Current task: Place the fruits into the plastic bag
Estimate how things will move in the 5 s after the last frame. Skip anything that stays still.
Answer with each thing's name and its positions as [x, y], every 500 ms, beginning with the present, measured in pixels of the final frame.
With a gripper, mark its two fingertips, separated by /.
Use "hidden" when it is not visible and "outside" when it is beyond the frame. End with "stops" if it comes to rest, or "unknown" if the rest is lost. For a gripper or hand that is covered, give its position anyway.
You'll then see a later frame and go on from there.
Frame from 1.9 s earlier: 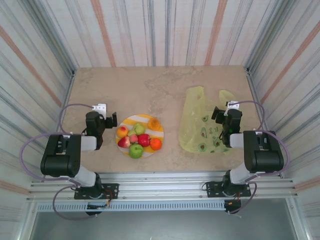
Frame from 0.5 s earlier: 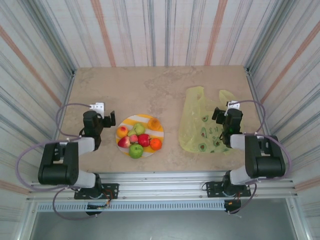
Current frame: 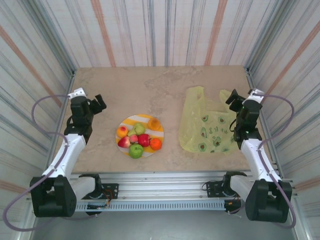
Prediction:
yellow-green plastic bag: [209, 124] [209, 124] [209, 124] [215, 121] [208, 107] [208, 111] [213, 118] [214, 117] [213, 116] [213, 114] [208, 113]
robot's left gripper: [83, 104]/[100, 96] [102, 99]/[118, 94] [123, 99]/[140, 99] [121, 104]/[138, 104] [117, 107]/[134, 107] [116, 107]/[134, 108] [118, 107]/[136, 108] [120, 106]/[137, 107] [121, 107]/[138, 108] [120, 108]/[137, 108] [129, 105]/[146, 108]
robot's right gripper: [234, 91]/[251, 99] [219, 90]/[237, 96] [192, 97]/[208, 100] [194, 103]/[196, 103] [191, 88]/[191, 88] [189, 120]/[190, 119] [185, 117]/[196, 107] [196, 96]/[212, 97] [197, 106]/[212, 108] [212, 106]/[212, 106] [203, 95]/[203, 95]

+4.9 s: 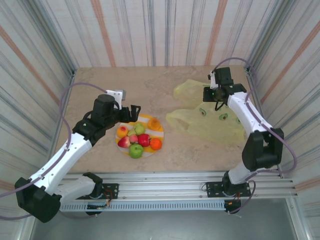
yellow-green plastic bag: [210, 113] [199, 113] [199, 113] [191, 117] [189, 121] [190, 120] [192, 114] [195, 109] [196, 115] [199, 116] [199, 121]
robot's left gripper: [122, 107]/[139, 108] [155, 100]/[170, 110] [169, 105]/[176, 111] [174, 99]/[174, 99] [175, 102]/[175, 103] [175, 103]/[175, 103] [169, 98]/[171, 99] [151, 91]/[166, 93] [136, 110]/[152, 112] [140, 114]/[155, 119] [144, 120]/[159, 128]
robot's right gripper: [206, 96]/[206, 96] [199, 96]/[199, 96] [198, 96]/[198, 96] [196, 100]/[200, 99] [185, 109]/[195, 106] [175, 119]/[188, 115] [190, 109]/[190, 108] [198, 100]/[198, 100] [203, 97]/[203, 97] [204, 98]/[204, 98] [202, 100]/[202, 100]

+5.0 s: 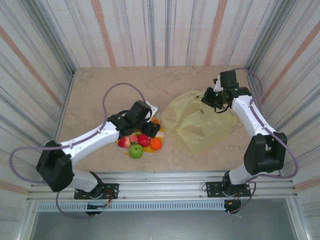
yellow-green plastic bag: [199, 121] [202, 121] [203, 121] [203, 121] [202, 121] [202, 121] [199, 118] [196, 117] [194, 115] [191, 116] [193, 119]
light orange fruit: [154, 124] [154, 124] [154, 124] [154, 124] [163, 131] [178, 143] [179, 130] [177, 120] [180, 114] [185, 115] [194, 126]
robot's left gripper: [144, 120]/[159, 128] [145, 116]/[159, 124] [148, 119]/[160, 127] [150, 121]/[159, 126] [150, 118]/[160, 124] [173, 140]/[181, 148] [176, 130]/[184, 136] [173, 117]/[183, 120] [172, 113]/[181, 116] [183, 113]/[193, 114] [183, 113]/[196, 115]
robot's right gripper: [202, 100]/[202, 100] [205, 102]/[205, 102] [205, 102]/[205, 102] [204, 103]/[204, 103] [202, 102]/[202, 102] [200, 100]/[200, 100] [200, 100]/[200, 100] [197, 102]/[197, 102] [193, 101]/[193, 101] [189, 103]/[189, 103] [193, 103]/[193, 103]

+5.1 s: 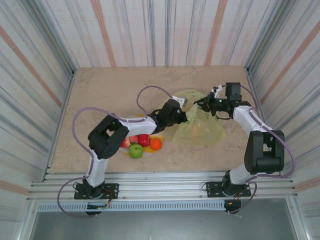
yellow-green plastic bag: [194, 119] [196, 117] [198, 116] [199, 116] [199, 116] [199, 116] [199, 116] [199, 116] [201, 118] [199, 119] [197, 122]
dark orange tangerine: [155, 144] [155, 144] [155, 144] hidden hidden hidden hidden [158, 131] [168, 126] [185, 127] [187, 125]
robot's left gripper: [183, 113]/[195, 115] [172, 113]/[184, 118] [153, 121]/[165, 128] [150, 134]/[160, 146] [155, 135]/[162, 148] [154, 137]/[160, 148] [156, 137]/[161, 145] [156, 129]/[162, 137] [166, 121]/[173, 127] [184, 122]/[191, 128] [182, 118]/[191, 122]
robot's right gripper: [194, 103]/[194, 103] [201, 103]/[201, 103] [202, 104]/[202, 104] [202, 104]/[202, 104] [202, 104]/[202, 104] [203, 104]/[203, 104] [203, 104]/[203, 104] [202, 104]/[202, 104] [197, 105]/[197, 105] [192, 106]/[192, 106] [189, 106]/[189, 106]

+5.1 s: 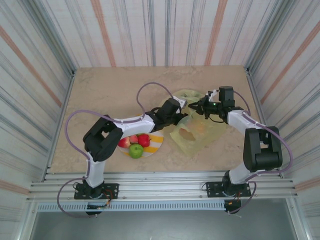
light orange fruit: [200, 127] [199, 129] [198, 128] [198, 128] [200, 128] [206, 129] [212, 130] stops
dark orange tangerine: [186, 124] [184, 129] [181, 132] [182, 132] [186, 133] [196, 136] [210, 139] [208, 141] stops
robot's left gripper: [180, 115]/[189, 118] [178, 111]/[189, 113] [170, 118]/[181, 122] [155, 119]/[167, 124] [164, 123]/[169, 125] [179, 121]/[179, 121] [176, 114]/[176, 114] [158, 118]/[164, 118] [137, 125]/[150, 128] [125, 149]/[142, 154] [130, 148]/[145, 153]
robot's right gripper: [189, 106]/[189, 106] [188, 105]/[188, 105] [194, 105]/[194, 105] [195, 106]/[195, 106] [197, 105]/[197, 105] [207, 108]/[207, 108] [211, 113]/[211, 113] [203, 106]/[203, 106] [200, 105]/[200, 105] stops

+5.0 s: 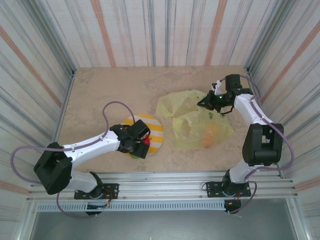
dark orange tangerine: [207, 141] [207, 141] [207, 141] [207, 141] [207, 140] [206, 139] [206, 139] [205, 139] [202, 139] [198, 139] [198, 139]
green apple: [136, 151] [136, 151] [149, 139] [168, 127] [185, 121] [192, 120] [194, 123] [196, 125] [194, 128] [190, 128] [190, 128]
robot's left gripper: [130, 148]/[145, 153] [131, 149]/[143, 153] [144, 137]/[155, 141] [162, 126]/[171, 128] [175, 118]/[184, 120] [187, 114]/[196, 114] [188, 115]/[200, 116] [178, 117]/[190, 119] [156, 122]/[168, 127] [133, 129]/[148, 135] [133, 130]/[142, 133]
robot's right gripper: [198, 104]/[198, 104] [198, 104]/[198, 104] [198, 104]/[198, 104] [196, 105]/[196, 105] [192, 104]/[192, 104] [191, 102]/[191, 102] [191, 103]/[191, 103] [196, 103]/[196, 103] stops

